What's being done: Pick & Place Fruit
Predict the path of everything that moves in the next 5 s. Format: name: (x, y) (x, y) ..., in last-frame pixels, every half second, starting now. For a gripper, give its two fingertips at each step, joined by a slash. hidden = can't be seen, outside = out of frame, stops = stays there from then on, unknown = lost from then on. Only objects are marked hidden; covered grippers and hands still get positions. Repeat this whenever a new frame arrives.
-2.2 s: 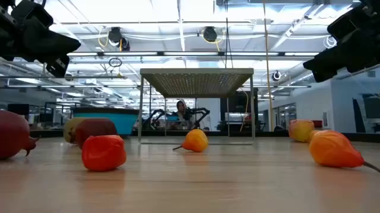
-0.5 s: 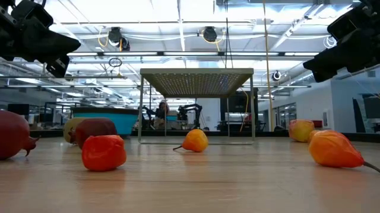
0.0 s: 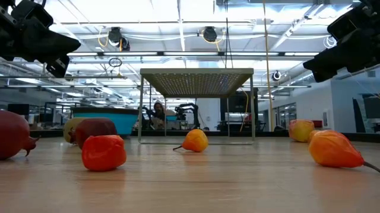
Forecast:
robot's left gripper: (78, 45)/(76, 43) (78, 45)/(77, 44) (86, 16)/(86, 15) (99, 12)/(99, 11) (130, 4)/(131, 3) (137, 28)/(137, 28) (111, 56)/(111, 56) (100, 62)/(100, 62) (97, 63)/(98, 63) (81, 64)/(81, 64) (80, 65)/(80, 65)

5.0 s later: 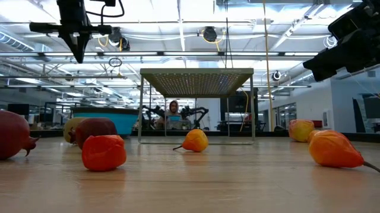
blue bowl with dark rim: (106, 122) (106, 122) (106, 122) (106, 122) (104, 122) (104, 121) (105, 121) (106, 120) (106, 105) (107, 80) (108, 60)
robot's left gripper: (80, 65)/(80, 65) (79, 72)/(83, 73) (64, 87)/(80, 90) (58, 107)/(76, 109) (58, 121)/(76, 122) (64, 131)/(81, 130) (70, 132)/(75, 131) (77, 131)/(77, 131) (82, 115)/(82, 115) (86, 91)/(86, 91) (95, 74)/(95, 74)

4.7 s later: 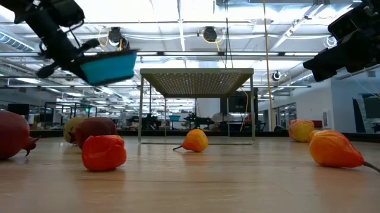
blue bowl with dark rim: (107, 67) (109, 56) (122, 36) (136, 24) (160, 30) (182, 30) (192, 30) (202, 31) (199, 37) (201, 46) (202, 47)
robot's left gripper: (91, 80)/(91, 80) (97, 72)/(97, 72) (115, 47)/(115, 47) (130, 41)/(130, 41) (153, 49)/(153, 49) (171, 46)/(171, 46) (185, 46)/(185, 46) (187, 47)/(187, 47) (181, 54)/(181, 54) (184, 63)/(184, 63) (183, 63)/(183, 63)

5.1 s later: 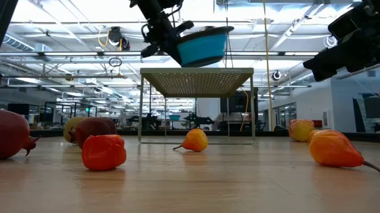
blue bowl with dark rim: (202, 47) (201, 52) (202, 57) (202, 59) (203, 61) (203, 61) (203, 62) (203, 63) stops
robot's left gripper: (182, 63)/(182, 63) (182, 69)/(182, 69) (182, 73)/(182, 73) (181, 77)/(181, 77) (181, 78)/(181, 78) (181, 78)/(181, 78) (180, 79)/(182, 77) stops

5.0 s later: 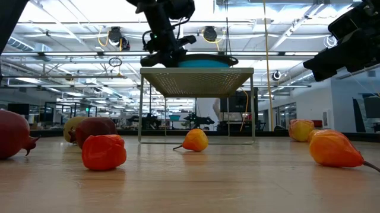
robot's left gripper: (178, 77)/(182, 75) (179, 77)/(182, 74) (179, 77)/(183, 74) (178, 77)/(183, 73) (176, 80)/(188, 71) (177, 73)/(189, 64) (176, 46)/(189, 34) (175, 28)/(189, 13) (179, 18)/(196, 1) (185, 11)/outside (128, 31)/(143, 12)

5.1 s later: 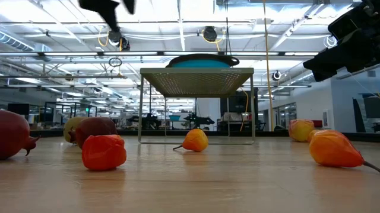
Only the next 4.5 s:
robot's left gripper: (113, 34)/(128, 18) (89, 37)/(101, 30) (87, 46)/(100, 42) (76, 78)/(86, 79) (79, 102)/(87, 103) (79, 114)/(87, 115) (78, 130)/(87, 130) (78, 142)/(88, 140) (81, 141)/(91, 141) (81, 141)/(92, 141)

